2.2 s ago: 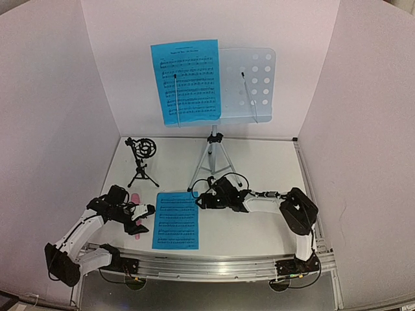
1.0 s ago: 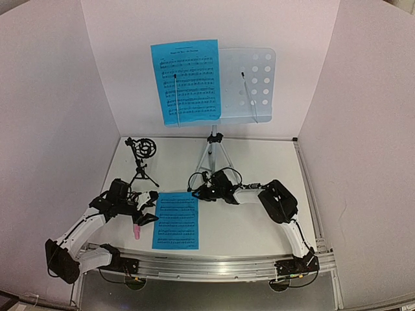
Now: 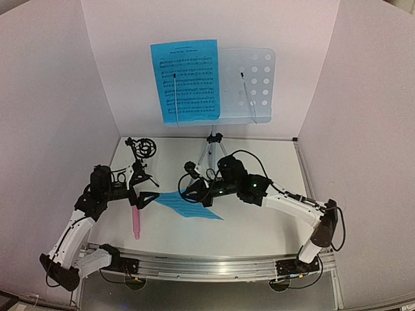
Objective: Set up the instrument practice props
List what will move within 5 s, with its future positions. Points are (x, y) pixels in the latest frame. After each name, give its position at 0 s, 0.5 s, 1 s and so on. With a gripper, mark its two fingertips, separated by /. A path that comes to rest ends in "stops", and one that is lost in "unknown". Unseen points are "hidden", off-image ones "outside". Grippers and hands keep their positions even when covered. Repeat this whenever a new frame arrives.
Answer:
blue sheet music page: (187, 203) (182, 190) (178, 178) (178, 165) (173, 158) (171, 162) (183, 157) (193, 139) (201, 112) (210, 86) (207, 82)
left gripper: (160, 194)/(152, 176) (157, 192)/(153, 176) (159, 183)/(158, 182) (158, 173)/(158, 171) (160, 160)/(159, 159) (166, 163)/(165, 161) (175, 166)/(174, 165) (182, 151)/(181, 149) (189, 125)/(188, 123) (196, 99)/(196, 97) (196, 95)/(195, 93)
right gripper: (182, 196)/(181, 194) (192, 174)/(192, 173) (198, 158)/(198, 156) (199, 146)/(208, 134) (201, 146)/(208, 134) (199, 157)/(207, 148) (202, 160)/(210, 150) (208, 143)/(218, 135) (216, 115)/(229, 110) (223, 87)/(240, 86) (227, 91)/(245, 88)

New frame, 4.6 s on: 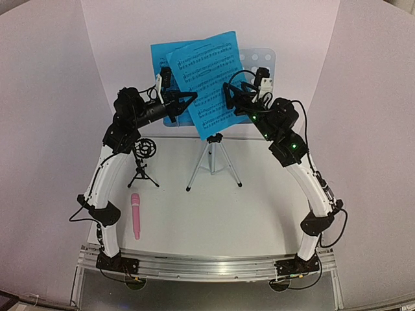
blue sheet music page: (211, 83) (207, 82) (208, 83) (210, 82) (211, 82) (211, 80) (216, 80) (224, 85) (229, 86) (231, 87) (231, 89)
left gripper: (197, 95)/(196, 93) (196, 95)/(195, 93) (196, 96)/(195, 94) (196, 96)/(196, 94) (196, 95)/(195, 93) (197, 93)/(197, 91) (201, 92)/(200, 90) (206, 91)/(205, 89) (210, 93)/(210, 92) (214, 96)/(214, 94) (214, 97)/(213, 95)
right gripper: (224, 84)/(242, 82) (228, 92)/(245, 90) (244, 93)/(249, 95) (246, 93)/(251, 93) (249, 93)/(252, 92) (250, 93)/(253, 92) (251, 94)/(253, 93) (250, 94)/(252, 93) (248, 95)/(250, 95) (247, 95)/(250, 95) (242, 101)/(252, 97)

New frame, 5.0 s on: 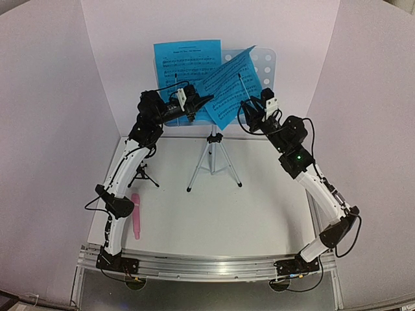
left gripper: (214, 97)/(213, 95) (217, 102)/(216, 101) (210, 97)/(209, 96) (208, 93)/(207, 91) (208, 92)/(207, 90) stops
right gripper: (242, 101)/(252, 97) (255, 82)/(273, 76) (264, 104)/(276, 104) (271, 100)/(274, 98) (270, 99)/(272, 97) (268, 98)/(270, 96) (268, 101)/(270, 99) (269, 102)/(270, 100) (268, 100)/(270, 98) (268, 101)/(269, 99) (270, 111)/(271, 109)

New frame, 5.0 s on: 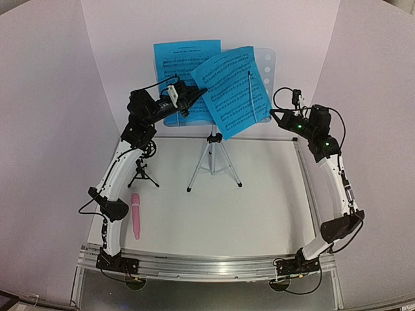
blue sheet music page: (233, 89) (238, 89) (239, 89) (239, 91) (240, 93) (242, 91) (246, 90) (246, 89) (245, 88) (242, 85) (241, 86)
left gripper: (207, 89)/(207, 88) (207, 84)/(206, 83) (208, 80)/(207, 79) (210, 80)/(209, 78) (213, 82)/(212, 80) (216, 84)/(215, 82) (218, 86)/(216, 84) (221, 89)/(216, 82) (224, 92)/(214, 80) (217, 90)/(204, 69) (212, 106)/(201, 92)

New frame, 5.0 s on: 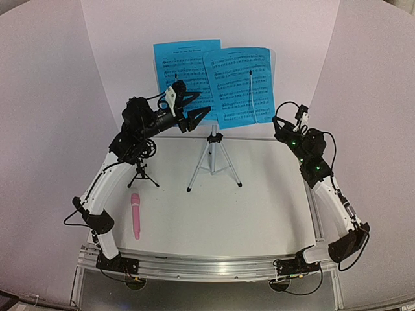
blue sheet music page: (241, 86) (239, 87) (239, 87) (238, 87) (239, 86) (242, 84) (244, 82) (251, 78) (251, 78) (247, 81) (246, 82)
left gripper: (211, 108)/(200, 93) (220, 139)/(214, 135) (228, 134)/(223, 129) (227, 128)/(225, 126) (226, 125)/(224, 123) (223, 122)/(222, 120) (222, 120)/(220, 118) (219, 113)/(219, 111) stops

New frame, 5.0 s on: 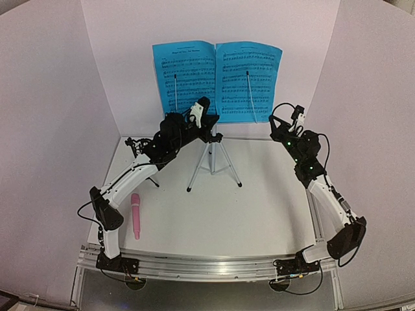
left gripper: (220, 117)/(219, 115) (220, 117)/(219, 115) (220, 118)/(218, 115) (220, 120)/(217, 116) (212, 94)/(206, 87) (206, 79)/(195, 68) (169, 96)/(155, 84) (111, 131)/(93, 123) (129, 193)/(125, 183) (141, 201)/(128, 200) (138, 205)/(131, 203)
right gripper: (269, 117)/(271, 115) (270, 117)/(272, 115) (268, 116)/(272, 114) (268, 114)/(273, 113) (277, 107)/(287, 108) (275, 111)/(285, 111) (272, 128)/(281, 128) (263, 155)/(273, 154) (254, 167)/(263, 163) (255, 168)/(264, 165) (259, 167)/(268, 164)

